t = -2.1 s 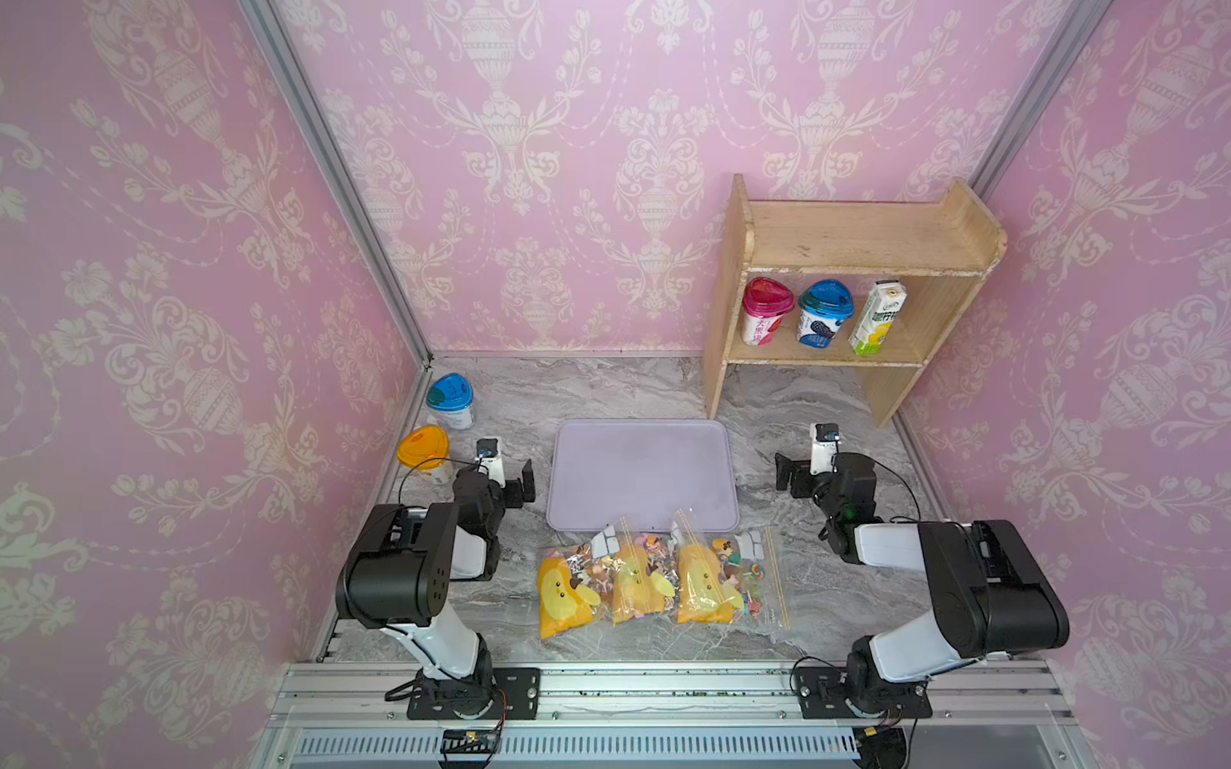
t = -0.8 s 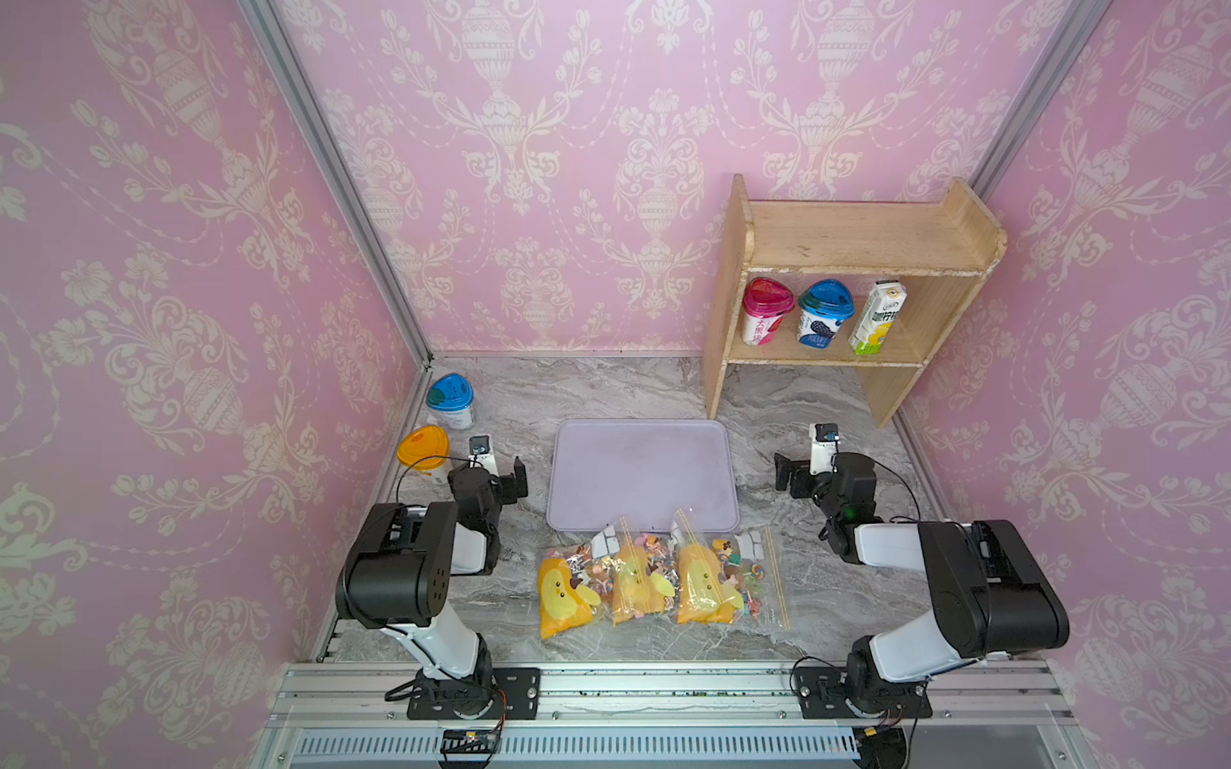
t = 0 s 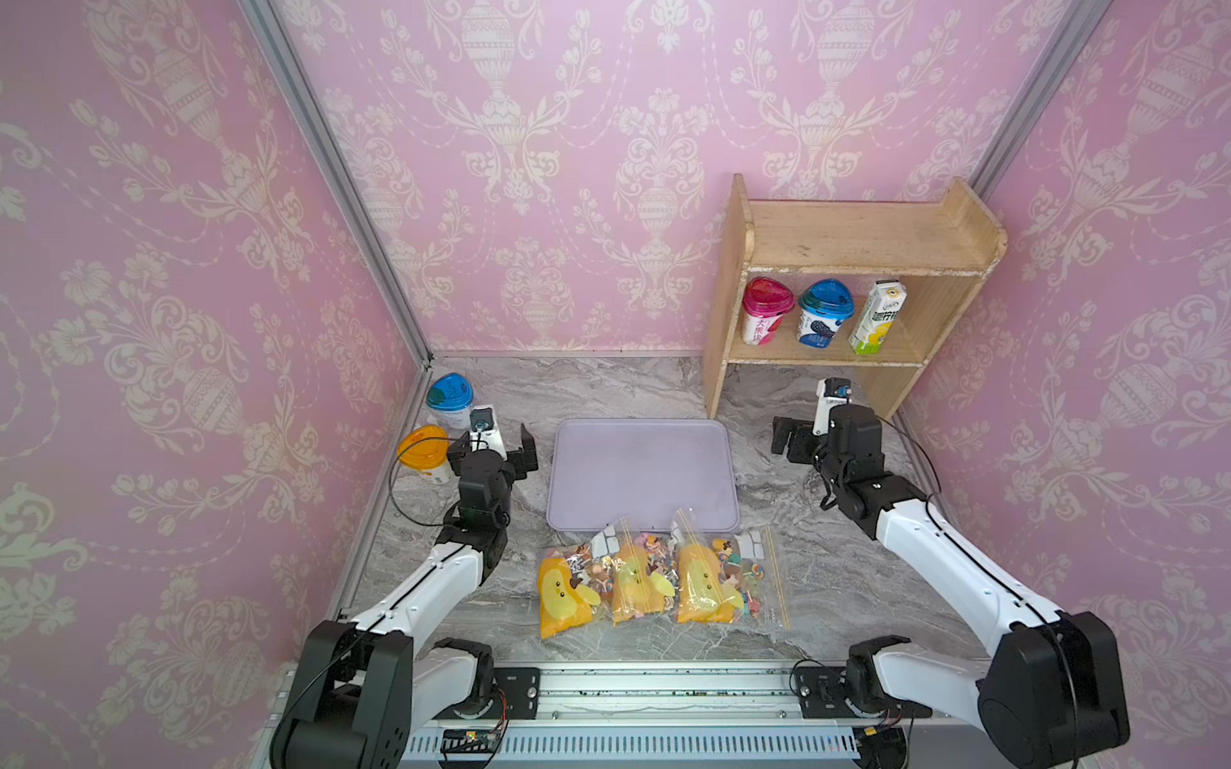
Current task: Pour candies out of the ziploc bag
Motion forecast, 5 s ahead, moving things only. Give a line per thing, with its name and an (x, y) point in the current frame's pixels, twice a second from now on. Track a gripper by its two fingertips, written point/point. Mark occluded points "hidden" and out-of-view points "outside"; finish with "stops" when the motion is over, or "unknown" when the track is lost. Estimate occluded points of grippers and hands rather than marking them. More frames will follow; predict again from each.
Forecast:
robot's left gripper: (471, 434)/(523, 428) (497, 432)/(553, 432) (564, 449)/(615, 461) (605, 475)/(638, 483) (565, 526)/(599, 524) (542, 561)/(570, 550) (545, 564)/(561, 553) (554, 541)/(577, 527) (589, 518)/(621, 515) (634, 531)/(658, 533) (642, 536)/(660, 539)
robot's right gripper: (777, 420)/(826, 425) (791, 446)/(845, 455) (762, 469)/(814, 474) (747, 481)/(789, 483) (700, 496)/(736, 492) (622, 536)/(644, 529) (619, 530)/(619, 530) (640, 528)/(641, 528) (671, 521)/(687, 517) (695, 531)/(711, 527) (699, 531)/(714, 528)

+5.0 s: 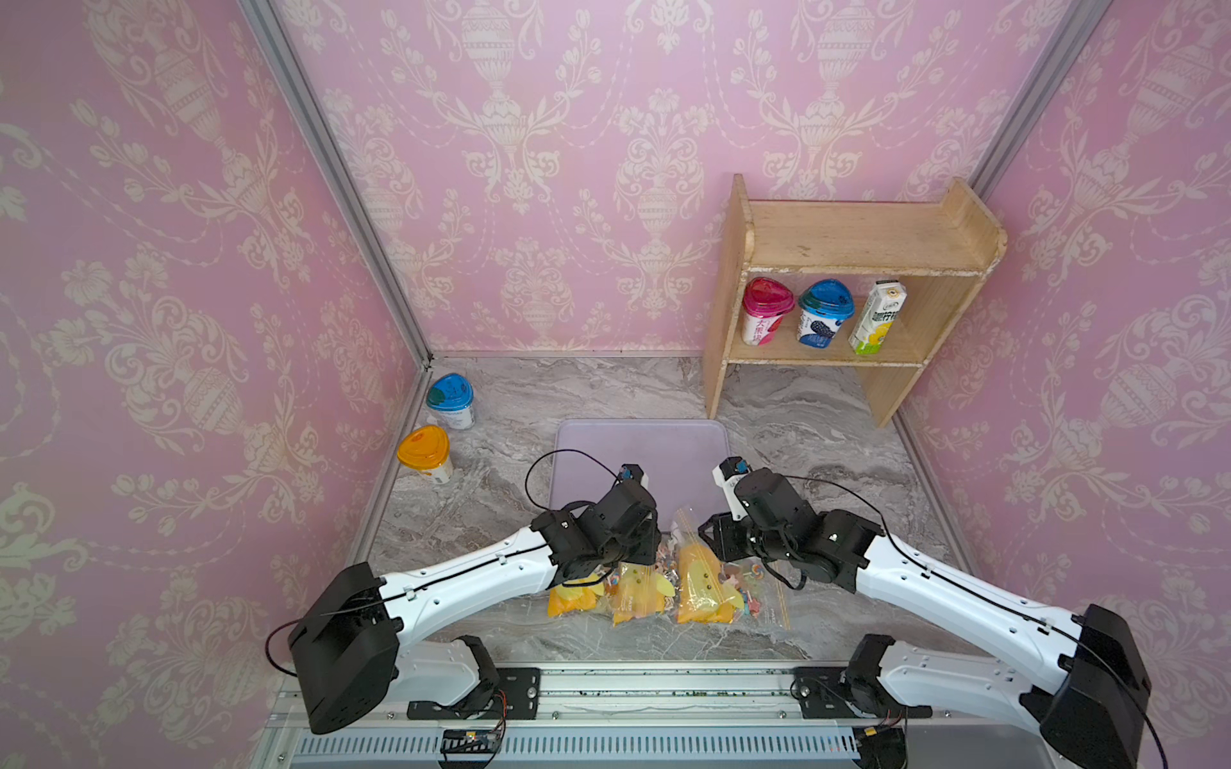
robot's left gripper: (642, 536)/(660, 539) (643, 543)/(656, 545) (644, 547)/(659, 549) (647, 555)/(660, 557) (647, 560)/(648, 560) (642, 558)/(643, 558) (632, 549)/(643, 550) (631, 544)/(641, 545) (632, 546)/(643, 547) stops
robot's right gripper: (699, 531)/(714, 528) (700, 531)/(713, 528) (700, 531)/(712, 528) (700, 532)/(712, 530) (694, 535)/(698, 535) (664, 551)/(677, 547) (646, 557)/(658, 553) (649, 556)/(655, 554) (649, 553)/(650, 553) (656, 553)/(661, 551) (661, 554)/(668, 552)

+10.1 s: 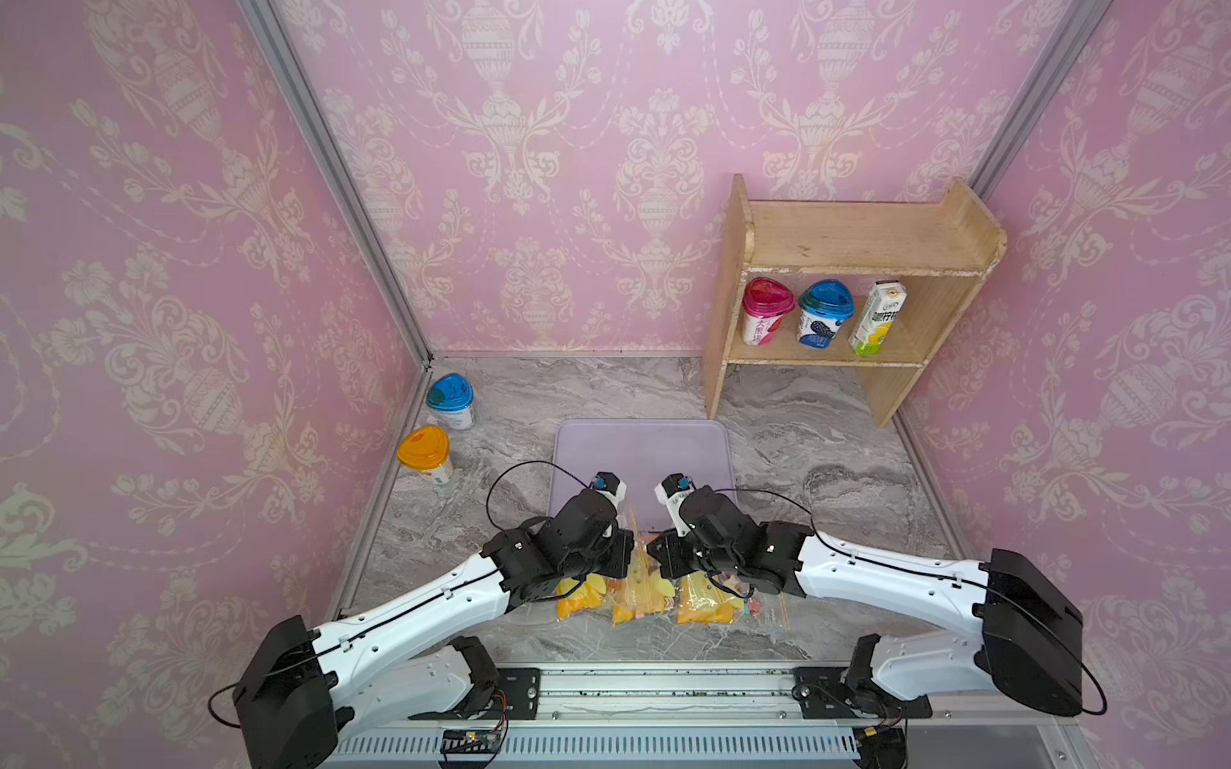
robot's left gripper: (631, 544)/(632, 545) (624, 530)/(625, 530) (636, 532)/(651, 535) (645, 532)/(660, 535) (646, 537)/(655, 538) (645, 542)/(646, 543) (640, 538)/(640, 538) (626, 543)/(627, 543) (621, 532)/(622, 532) (618, 531)/(619, 532) (613, 514)/(636, 524)
robot's right gripper: (649, 548)/(650, 547) (663, 546)/(664, 546) (656, 547)/(656, 547) (651, 550)/(652, 549) (654, 550)/(655, 549) (660, 550)/(661, 550) (658, 543)/(659, 543) (672, 541)/(673, 541) (670, 536)/(671, 536) (668, 541)/(674, 539) (668, 545)/(683, 540)

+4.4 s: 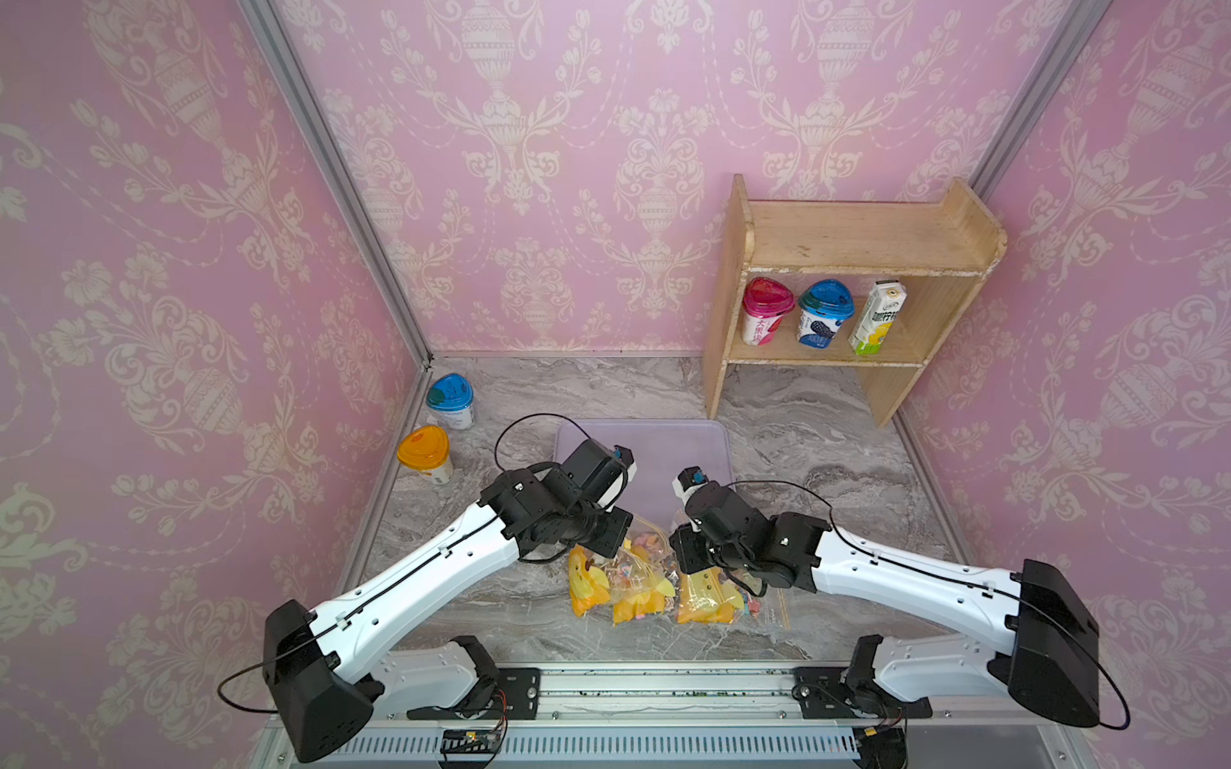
robot's left gripper: (618, 532)/(619, 532) (615, 522)/(630, 528) (581, 504)/(621, 513) (559, 535)/(598, 531) (565, 545)/(601, 538) (570, 563)/(602, 554) (578, 570)/(598, 563) (586, 575)/(602, 568) (598, 569)/(603, 566) (604, 560)/(604, 560) (606, 538)/(607, 538)
robot's right gripper: (670, 541)/(675, 540) (667, 545)/(680, 540) (669, 537)/(694, 528) (638, 552)/(661, 541) (634, 547)/(635, 546) (656, 550)/(656, 549) (661, 544)/(662, 544) (657, 541)/(657, 541) (656, 538)/(656, 538) (655, 532)/(656, 532) (652, 513)/(653, 513)

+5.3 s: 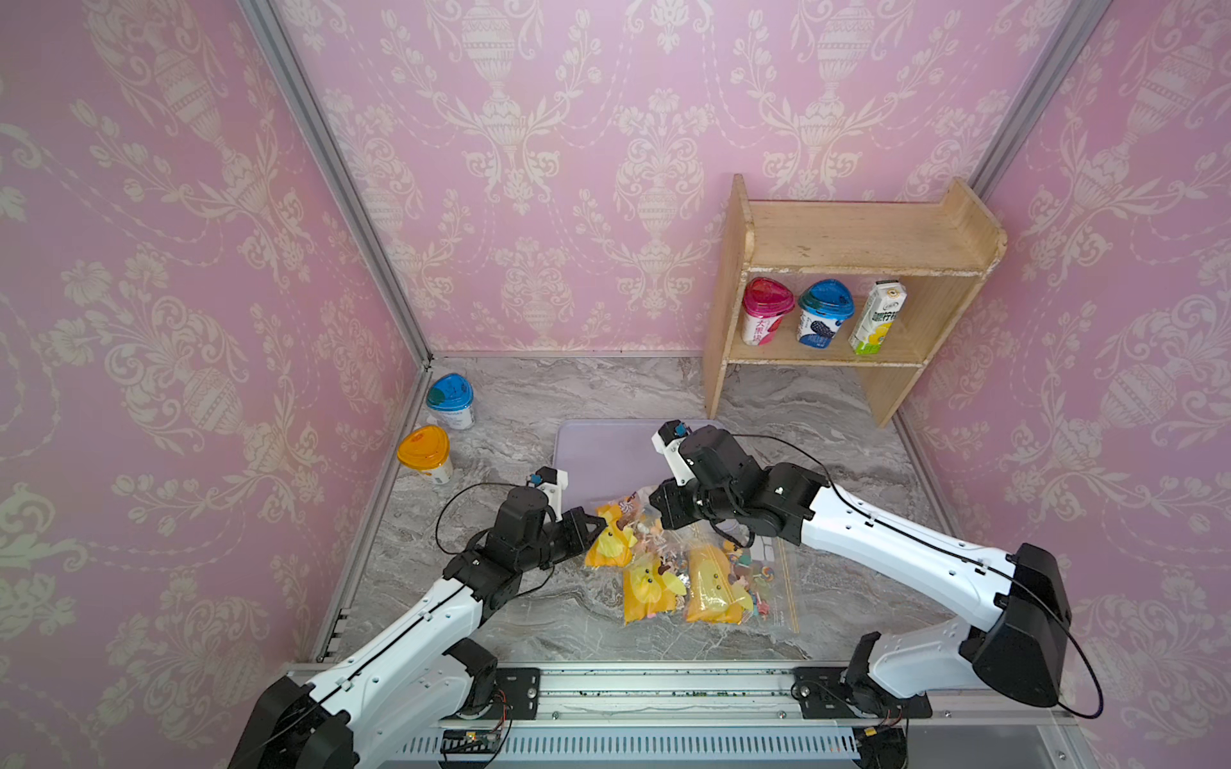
yellow-print ziploc candy bag: (623, 527) (626, 506) (629, 485) (635, 467) (644, 456) (644, 456) (648, 457) stops
robot's left gripper: (604, 522)/(604, 522) (601, 490)/(602, 489) (608, 461)/(608, 461) (616, 443)/(616, 443) (626, 429)/(627, 429) (627, 430)/(628, 430) (630, 430)/(631, 430) stops
robot's right gripper: (651, 499)/(652, 498) (654, 469)/(654, 469) (663, 460)/(663, 460) (671, 458)/(672, 458) (685, 450)/(686, 450) (687, 450)/(688, 450) (688, 454)/(689, 454) (691, 456)/(692, 456) (692, 459)/(693, 459) (688, 467)/(689, 467) (684, 465)/(685, 465)

